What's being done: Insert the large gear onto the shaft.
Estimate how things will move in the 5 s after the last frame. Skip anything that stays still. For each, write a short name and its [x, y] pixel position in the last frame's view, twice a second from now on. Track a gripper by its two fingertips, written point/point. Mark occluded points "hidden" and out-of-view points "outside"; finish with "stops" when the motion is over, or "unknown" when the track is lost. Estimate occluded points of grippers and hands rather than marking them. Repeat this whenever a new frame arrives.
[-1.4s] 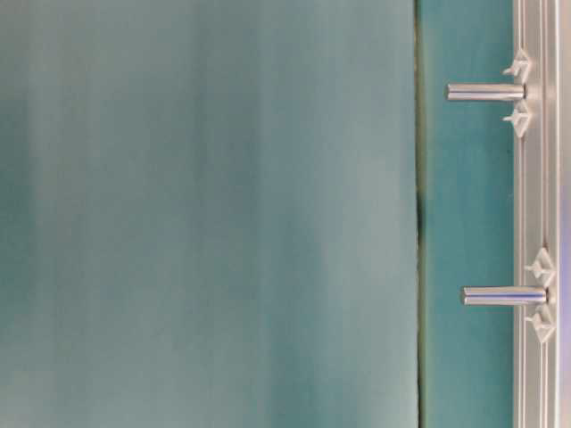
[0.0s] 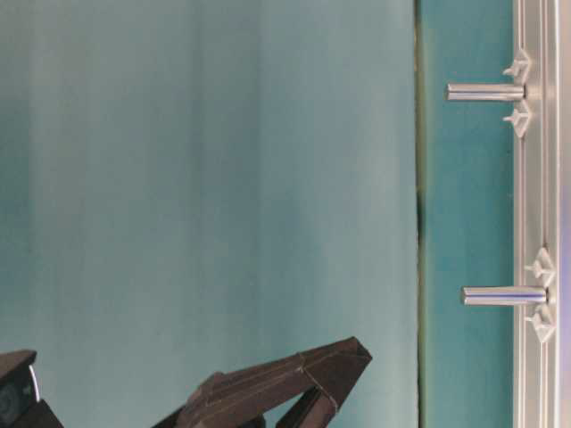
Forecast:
black robot gripper: [359, 344]/[368, 353] [424, 330]/[452, 362] [489, 316]/[536, 371] outside outside outside outside outside outside outside outside

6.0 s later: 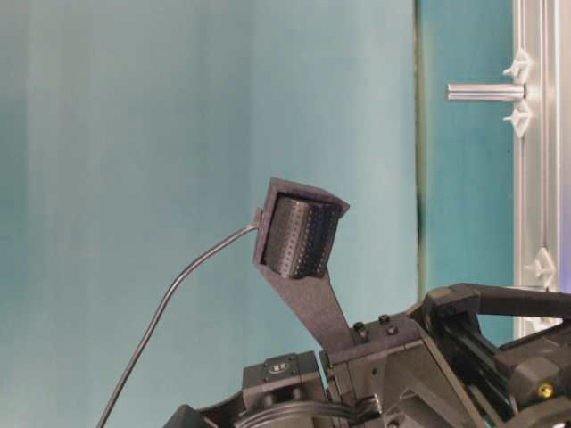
large blue gear: hidden hidden hidden hidden hidden hidden hidden [533, 236] [426, 156] [433, 100] [445, 81]
black robot gripper: outside outside outside outside outside outside outside [468, 224]/[544, 263] [375, 156]/[420, 177] [389, 99]/[429, 115] [403, 77]/[442, 90]

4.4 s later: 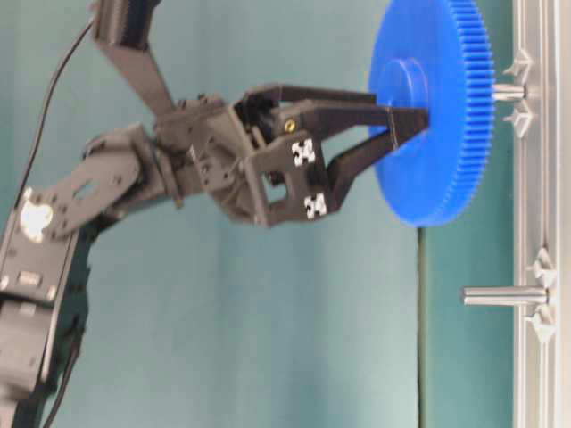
large blue gear: [431, 103] [443, 84] [448, 78] [448, 82] [449, 85] [450, 89] stops
black robot gripper: [387, 103]/[427, 119] [401, 81]/[440, 94] [407, 74]/[445, 87] [407, 78]/[445, 91] [408, 81]/[446, 95] [409, 84]/[446, 99] [410, 84]/[446, 97] stops

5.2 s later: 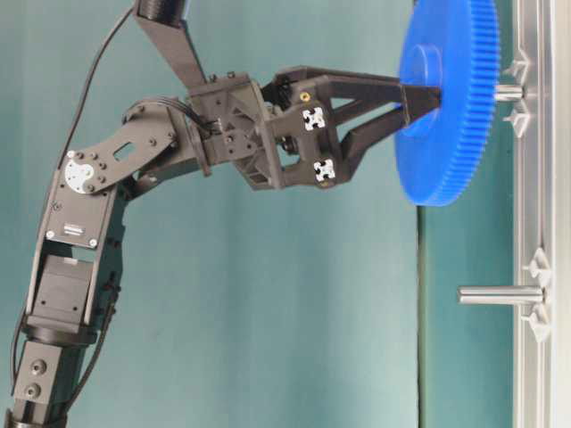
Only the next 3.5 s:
large blue gear: [445, 91] [441, 93] [449, 93] [446, 92] [443, 94] [498, 93] [509, 93] [509, 93]
black robot gripper: [410, 88]/[441, 97] [407, 85]/[431, 88] [417, 89]/[447, 92] [416, 84]/[439, 83] [413, 78]/[433, 73] [429, 86]/[449, 84] [376, 119]/[390, 119] [317, 159]/[327, 159]

